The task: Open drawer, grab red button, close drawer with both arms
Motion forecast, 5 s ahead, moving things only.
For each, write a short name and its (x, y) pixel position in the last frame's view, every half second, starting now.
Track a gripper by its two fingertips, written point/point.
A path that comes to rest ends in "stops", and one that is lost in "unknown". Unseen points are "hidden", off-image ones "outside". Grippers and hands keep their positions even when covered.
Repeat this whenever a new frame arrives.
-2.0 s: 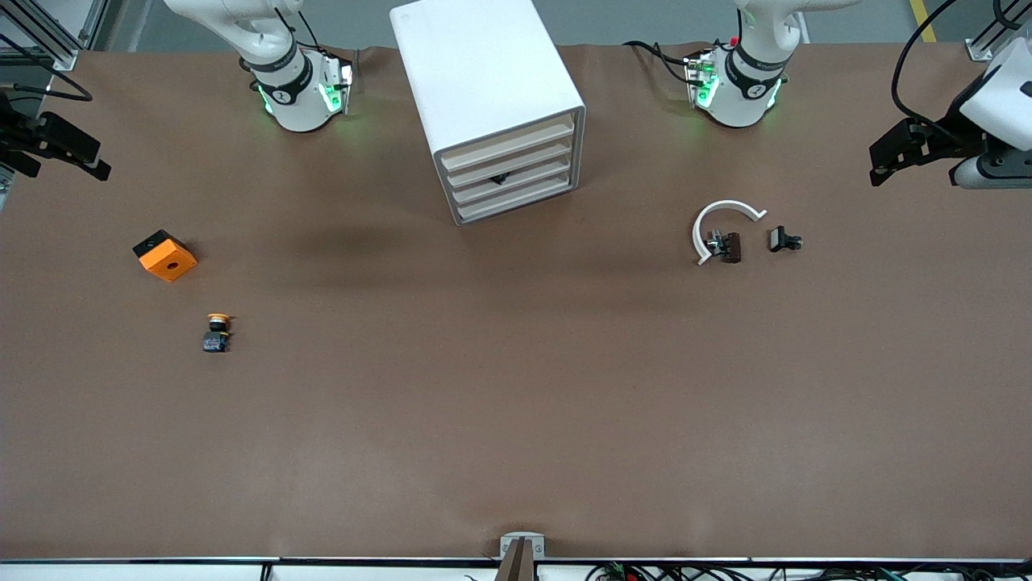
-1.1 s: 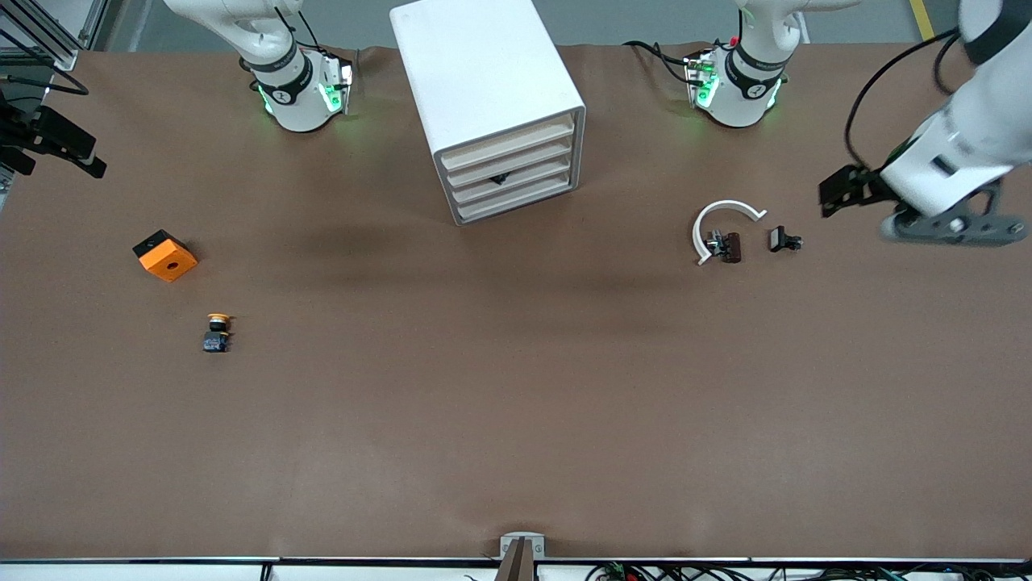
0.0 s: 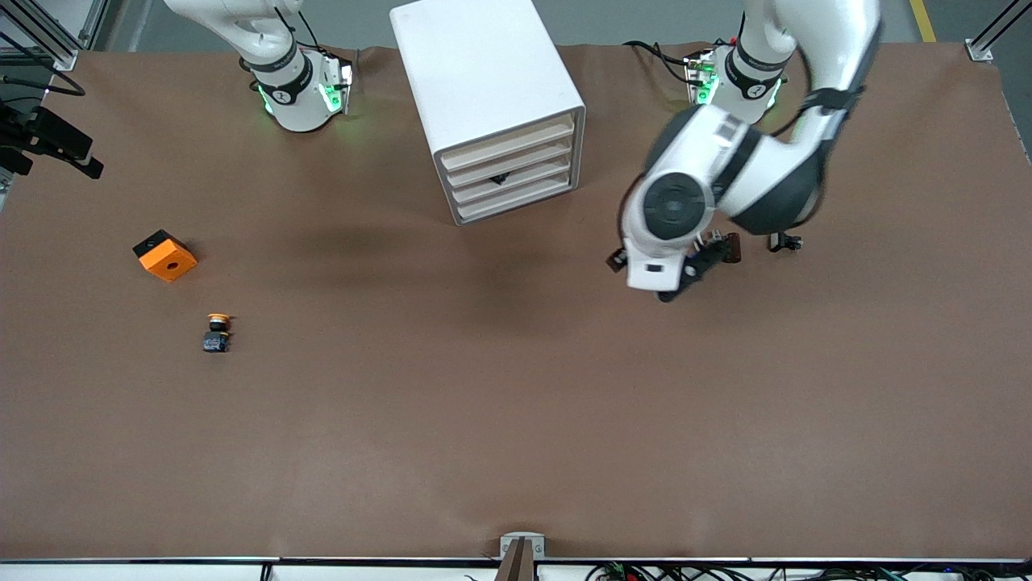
white drawer: (498, 124) (498, 124) (498, 124) (498, 124) (498, 124) (498, 124) (501, 130) (509, 154) (518, 181) (522, 195) (522, 197)
red push button: hidden hidden hidden hidden hidden hidden hidden (511, 181) (517, 198) (519, 213) (519, 215)
robot's left gripper: (625, 257)/(663, 223) (573, 250)/(585, 205) (543, 216)/(548, 174) (530, 204)/(532, 170) (525, 189)/(524, 166) (517, 175)/(515, 157) (513, 166)/(513, 161) (528, 200)/(527, 195) (536, 228)/(535, 223) (538, 256)/(536, 242) (567, 303)/(563, 260)
robot's right gripper: (32, 170)/(98, 173) (31, 170)/(97, 173) (30, 169)/(97, 173) (31, 169)/(97, 173) (33, 174)/(98, 178) (63, 219)/(127, 213) (67, 226)/(130, 219) (81, 248)/(140, 242) (128, 244)/(182, 251) (272, 214)/(324, 234) (404, 192)/(450, 217)

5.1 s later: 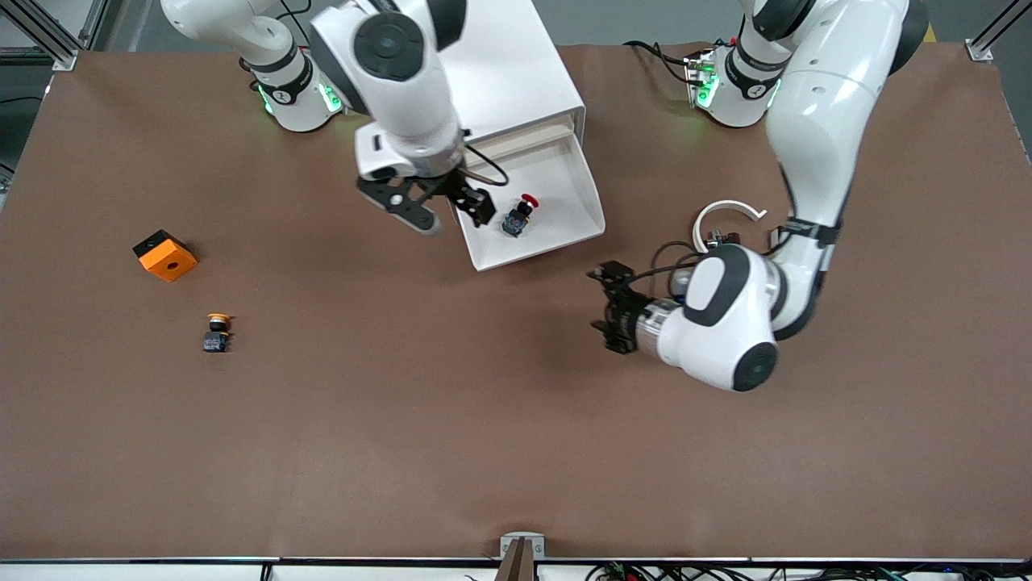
white drawer: (522, 197) (522, 197) (522, 197) (522, 197) (522, 197) (522, 197) (522, 197) (522, 197) (522, 197) (516, 176) (503, 138)
red push button: (519, 215) (519, 215) (519, 215) (519, 215) (518, 216) (492, 238) (394, 278) (331, 305) (269, 332) (266, 328) (259, 329)
robot's left gripper: (593, 320)/(590, 275) (716, 365)/(720, 313) (801, 372)/(831, 328) (852, 360)/(897, 334) (817, 349)/(865, 329) (758, 330)/(807, 317) (692, 305)/(740, 300) (627, 288)/(672, 283) (578, 264)/(620, 253) (545, 235)/(585, 221) (523, 201)/(563, 188)
robot's right gripper: (435, 194)/(479, 221) (482, 205)/(522, 230) (492, 216)/(532, 237) (493, 220)/(529, 239) (503, 227)/(521, 236) (487, 245)/(506, 254) (373, 303)/(395, 307) (285, 350)/(306, 349) (262, 355)/(281, 353) (258, 347)/(276, 346) (246, 348)/(265, 347)

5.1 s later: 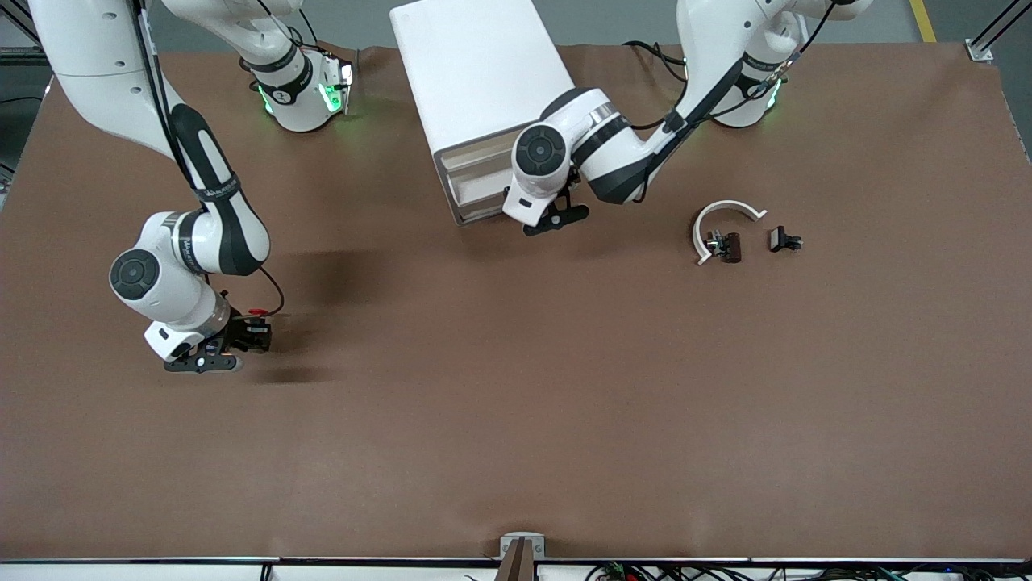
robot's left gripper: (522, 199)/(561, 185) (513, 185)/(551, 170) (505, 186)/(543, 169) (553, 278)/(592, 254) (661, 343)/(705, 325) (794, 358)/(844, 343) (862, 306)/(925, 294) (923, 261)/(999, 255) (878, 201)/(949, 198) (856, 163)/(924, 159) (866, 174)/(936, 168)
robot's right gripper: (246, 347)/(264, 347) (249, 344)/(267, 344) (248, 346)/(267, 346) (233, 348)/(274, 348) (207, 341)/(252, 340) (125, 295)/(183, 293) (51, 263)/(121, 263) (38, 248)/(111, 246) (26, 208)/(98, 207) (46, 191)/(112, 192) (47, 183)/(112, 185)

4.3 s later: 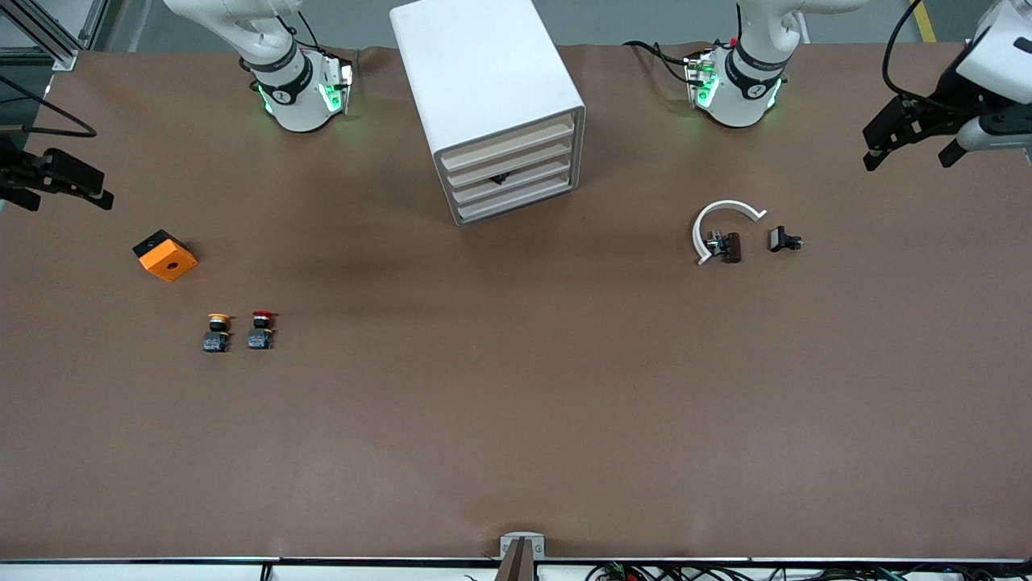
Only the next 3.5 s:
robot's left gripper: (867, 167)/(936, 164) (856, 168)/(925, 162) (872, 185)/(943, 179) (871, 197)/(941, 190) (871, 186)/(940, 179) stops
robot's right gripper: (42, 203)/(109, 202) (47, 185)/(113, 187) (42, 181)/(107, 183) (43, 180)/(109, 181) (48, 179)/(114, 180) (49, 176)/(114, 177) (43, 175)/(108, 177) (38, 175)/(106, 177)

